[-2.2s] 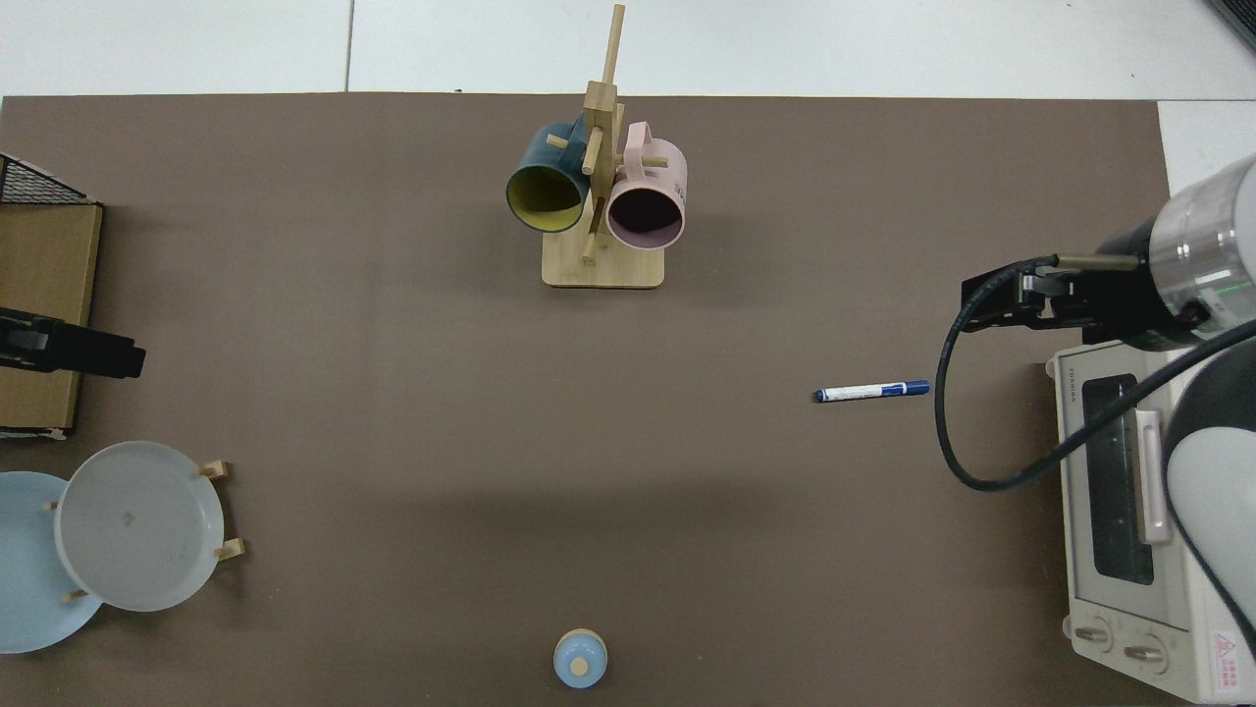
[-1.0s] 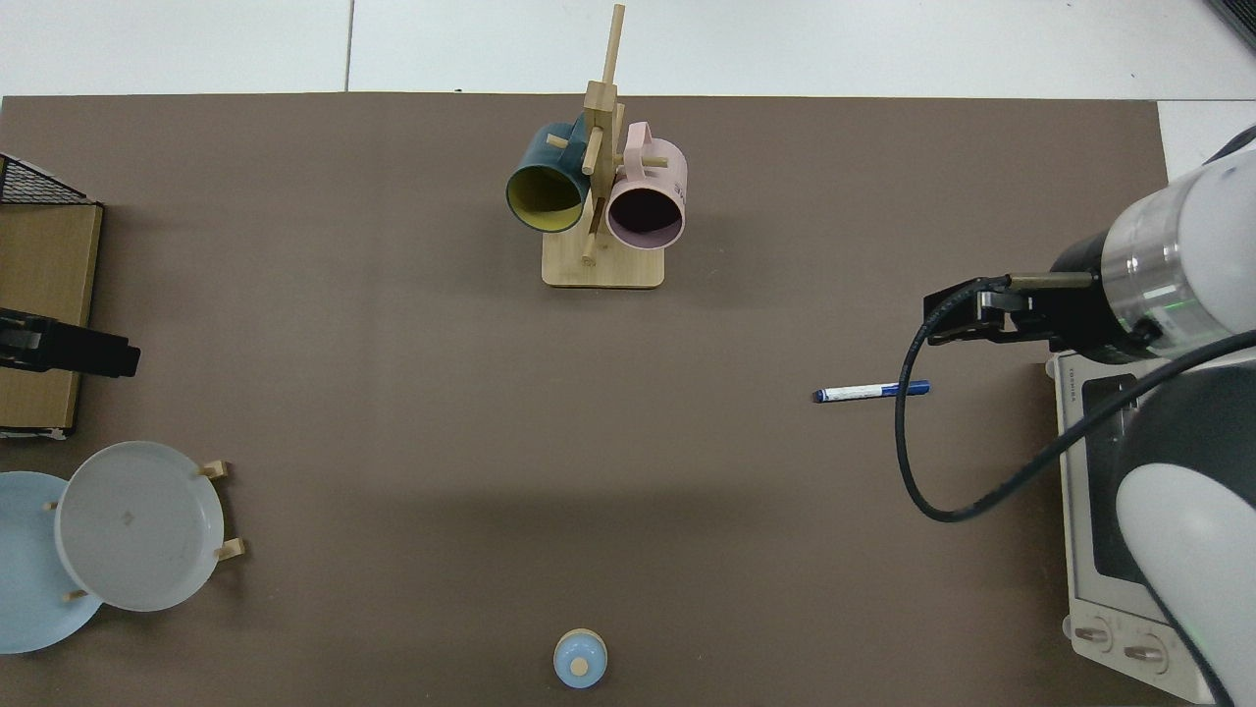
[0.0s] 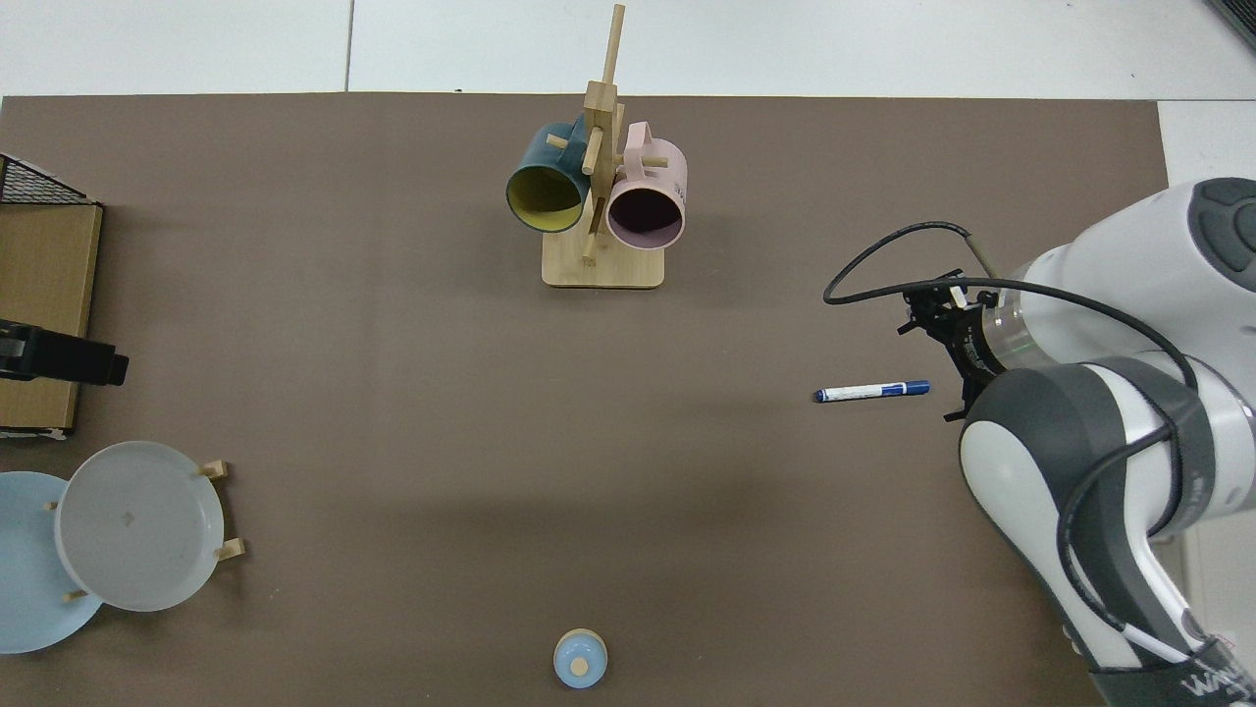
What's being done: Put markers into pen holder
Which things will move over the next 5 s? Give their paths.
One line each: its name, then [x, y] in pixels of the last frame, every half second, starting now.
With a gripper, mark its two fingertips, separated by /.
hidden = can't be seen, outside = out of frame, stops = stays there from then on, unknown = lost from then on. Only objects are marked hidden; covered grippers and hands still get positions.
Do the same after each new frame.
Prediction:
blue and white marker: [871, 393] [871, 393] [871, 393] [871, 393] [871, 393] [871, 392] [872, 389] [871, 382] [837, 391] [712, 431] [573, 469]
left gripper: [43, 369]/[43, 346] [43, 371]/[43, 348] [62, 383]/[62, 359] [68, 386]/[68, 363] [71, 387]/[71, 363] [71, 387]/[71, 363] [73, 387]/[73, 363] [82, 387]/[82, 364] [106, 390]/[106, 366] [213, 419]/[221, 391] [378, 450]/[396, 411]
right gripper: [970, 332]/[979, 393] [964, 332]/[974, 393] [921, 356]/[929, 406] [906, 367]/[912, 409] [904, 375]/[908, 402] [904, 382]/[906, 394] [902, 376]/[905, 388] [904, 367]/[908, 378] [878, 373]/[882, 386] [756, 410]/[761, 423] [615, 446]/[621, 457]

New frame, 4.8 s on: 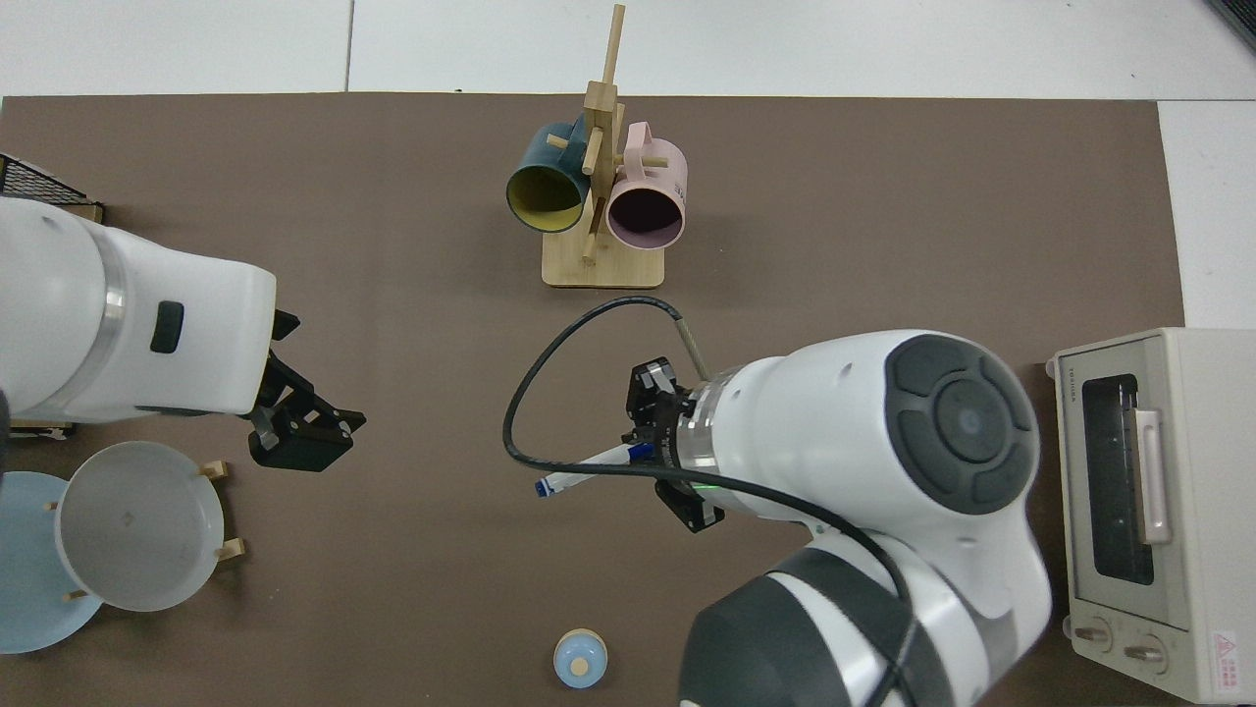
blue and white marker: [603, 462] [553, 474] [554, 459] [546, 434] [546, 432] [547, 430] [547, 427] [547, 416] [553, 395] [471, 355] [422, 354]
left gripper: [314, 450]/[330, 418] [431, 453]/[451, 410] [480, 463]/[489, 422] [541, 456]/[521, 422] [539, 450]/[525, 427] [535, 445]/[527, 433] [530, 440]/[524, 431] [523, 435]/[517, 425] [516, 421]/[510, 411] [431, 383]/[426, 373] [384, 382]/[379, 372]
right gripper: [646, 440]/[652, 452] [594, 448]/[599, 460] [595, 434]/[601, 445] [589, 408]/[595, 420] [588, 406]/[595, 419] [587, 403]/[596, 420] [583, 390]/[602, 429] [603, 375]/[623, 422] [655, 356]/[674, 403] [860, 341]/[868, 384] [928, 331]/[930, 366]

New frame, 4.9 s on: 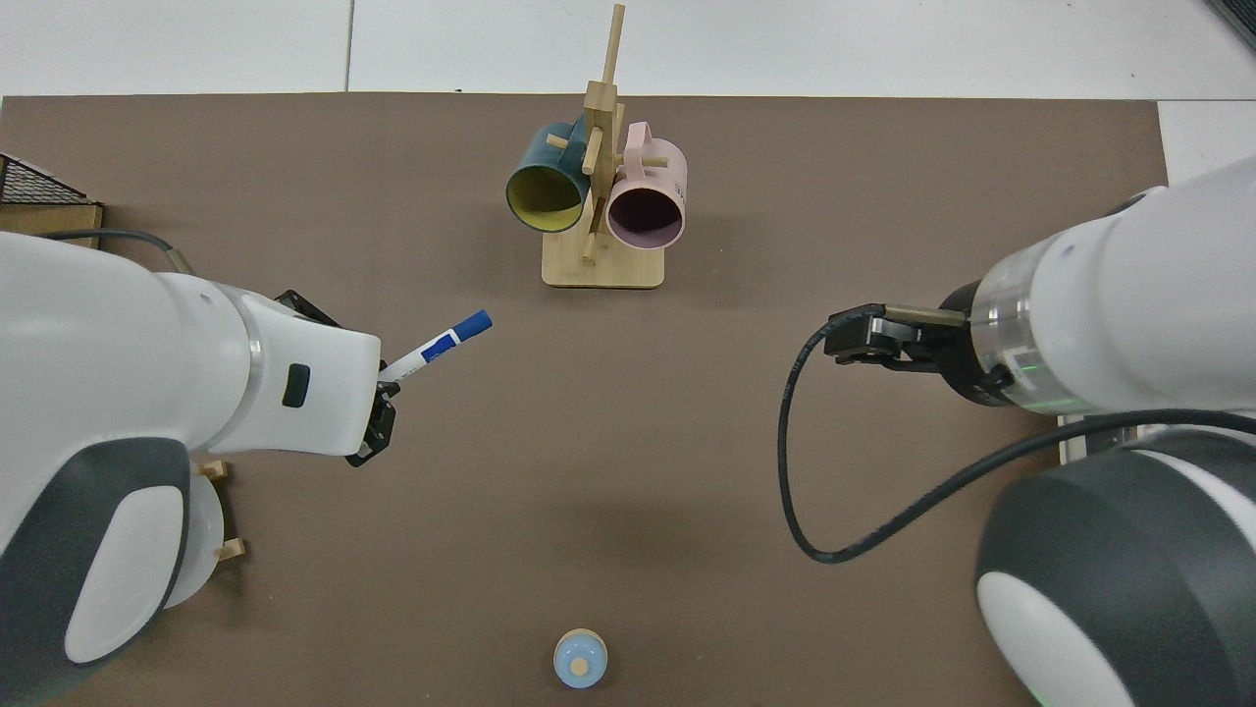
blue and white marker: [428, 353] [370, 361] [352, 370] [344, 374] [316, 370] [176, 356] hidden hidden hidden hidden hidden
left gripper: [390, 381]/[385, 371] [331, 393]/[325, 383] [314, 401]/[308, 391] [307, 406]/[301, 396] [277, 402]/[271, 392] [247, 397]/[241, 387] outside outside outside outside outside
right gripper: [913, 330]/[914, 365] [1067, 341]/[1067, 369] [1071, 342]/[1071, 369] [1071, 343]/[1071, 370] [1075, 346]/[1075, 373] [1080, 346]/[1080, 374] [1080, 342]/[1080, 369] stops

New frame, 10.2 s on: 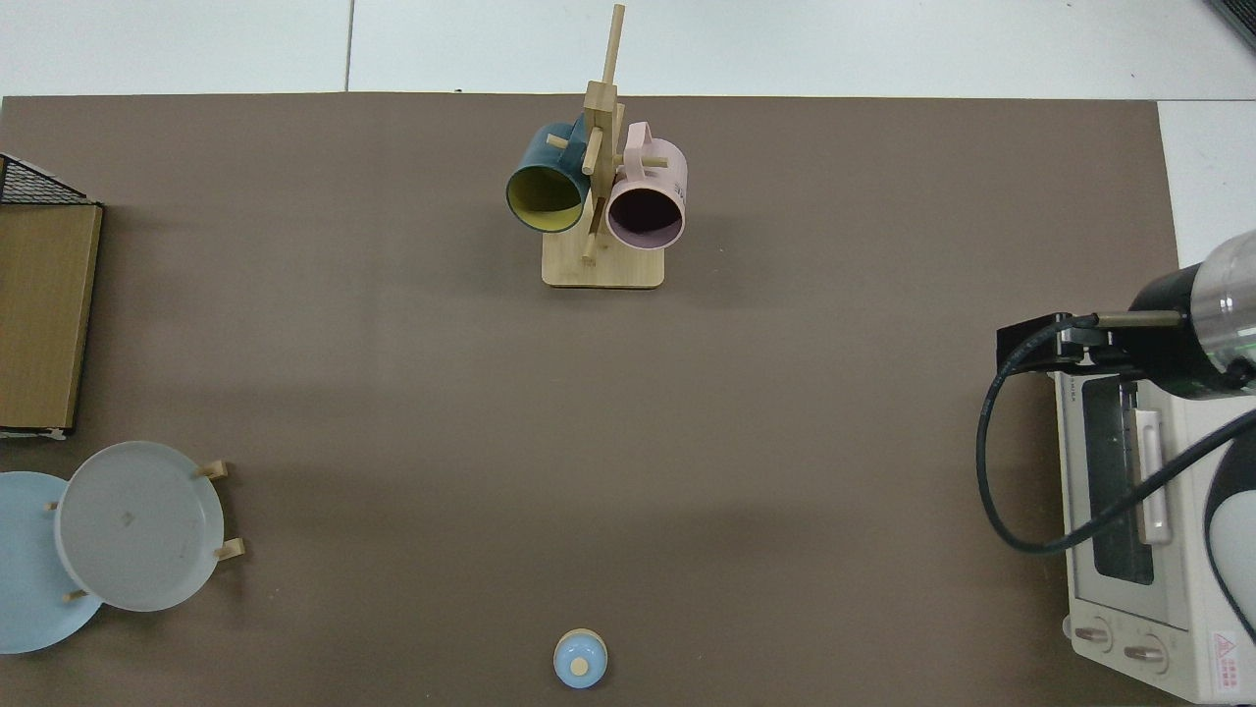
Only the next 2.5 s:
left gripper: outside outside [29, 367]/[37, 344] [75, 361]/[80, 337] [78, 359]/[82, 336] [62, 384]/[65, 360]

